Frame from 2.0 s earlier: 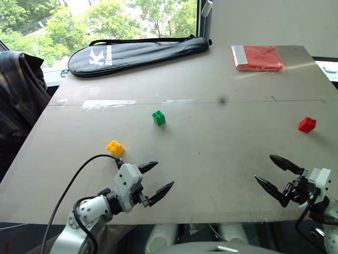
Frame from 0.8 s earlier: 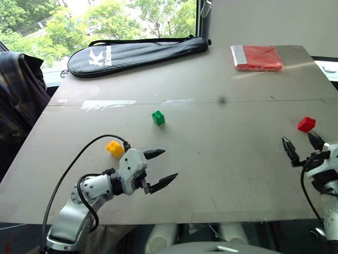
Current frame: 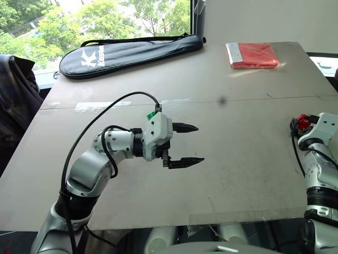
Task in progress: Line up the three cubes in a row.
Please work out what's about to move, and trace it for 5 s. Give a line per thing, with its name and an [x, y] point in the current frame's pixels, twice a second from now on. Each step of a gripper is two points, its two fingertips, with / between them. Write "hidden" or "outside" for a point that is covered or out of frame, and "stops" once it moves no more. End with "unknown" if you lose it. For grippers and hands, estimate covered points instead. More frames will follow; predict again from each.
red toy brick: [303, 122] [295, 120] [251, 150] [242, 157] [238, 149] [237, 148] [233, 146] [233, 145] [234, 145] [236, 145] [238, 146]
left gripper: [199, 129]/[204, 159] [199, 133]/[204, 163] [184, 142]/[188, 171] [183, 147]/[189, 177] [184, 146]/[190, 176] [187, 146]/[192, 177] [190, 147]/[193, 178] [181, 142]/[188, 169] [165, 133]/[178, 154] [149, 124]/[168, 140] [144, 120]/[169, 123]
right gripper: [308, 116]/[293, 119] [299, 119]/[286, 121] [250, 142]/[246, 157] [239, 149]/[239, 165] [235, 141]/[240, 165] [239, 136]/[242, 158] [233, 133]/[233, 154] [237, 132]/[235, 153] [248, 131]/[243, 152] [258, 130]/[251, 152] [271, 124]/[260, 145]

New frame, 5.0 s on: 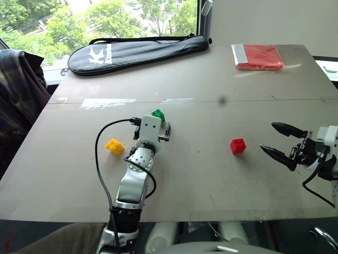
green toy brick: [158, 116] hidden hidden hidden [191, 126] [208, 145] [212, 151] [213, 150] [212, 150] [212, 150] [215, 150]
left gripper: [144, 120]/[169, 123] [150, 117]/[172, 117] [155, 117]/[166, 118] [168, 121]/[178, 125] [185, 125]/[193, 133] [204, 144]/[206, 153] [208, 149]/[210, 158] [209, 147]/[211, 157] [207, 137]/[211, 158] [167, 138]/[177, 161] [86, 154]/[115, 155]
right gripper: [271, 124]/[260, 145] [276, 122]/[263, 142] [275, 120]/[263, 141] [271, 120]/[260, 143] [269, 120]/[258, 143] [269, 132]/[259, 153] [271, 138]/[261, 159] [271, 137]/[261, 159] [270, 138]/[259, 161] [256, 132]/[249, 157] [245, 123]/[241, 149]

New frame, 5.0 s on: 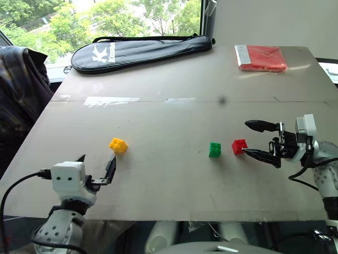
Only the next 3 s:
yellow toy brick: [118, 146] [117, 146] [123, 145] [168, 147] [189, 149] stops
left gripper: [86, 154]/[115, 155] [104, 144]/[126, 149] [119, 147]/[132, 147] [166, 144]/[174, 154] [188, 144]/[193, 157] [190, 144]/[194, 156] [194, 139]/[195, 161]
right gripper: [245, 123]/[241, 149] [243, 126]/[240, 153] [247, 129]/[242, 155] [258, 142]/[253, 169] [261, 146]/[253, 173] stops

